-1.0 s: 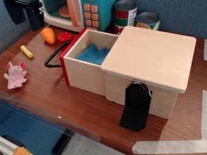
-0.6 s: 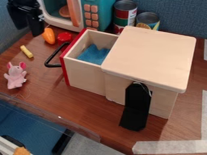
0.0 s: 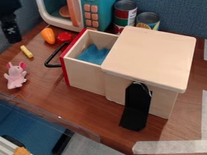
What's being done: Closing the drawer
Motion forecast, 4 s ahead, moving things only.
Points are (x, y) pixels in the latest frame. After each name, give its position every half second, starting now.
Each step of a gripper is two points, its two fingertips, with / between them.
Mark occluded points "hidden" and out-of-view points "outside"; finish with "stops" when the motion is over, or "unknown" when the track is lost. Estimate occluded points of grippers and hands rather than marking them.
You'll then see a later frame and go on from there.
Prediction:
wooden drawer with red front and black handle: (91, 61) (91, 61) (91, 61) (92, 62) (93, 62) (104, 65) (120, 69) (133, 72) (135, 73)
black robot gripper: (13, 42)/(17, 39) (10, 49)/(18, 34) (26, 58)/(36, 45) (36, 66)/(47, 53) (42, 69)/(54, 57) (52, 73)/(63, 60) (65, 76)/(76, 63) (76, 79)/(87, 66) (65, 68)/(75, 54)

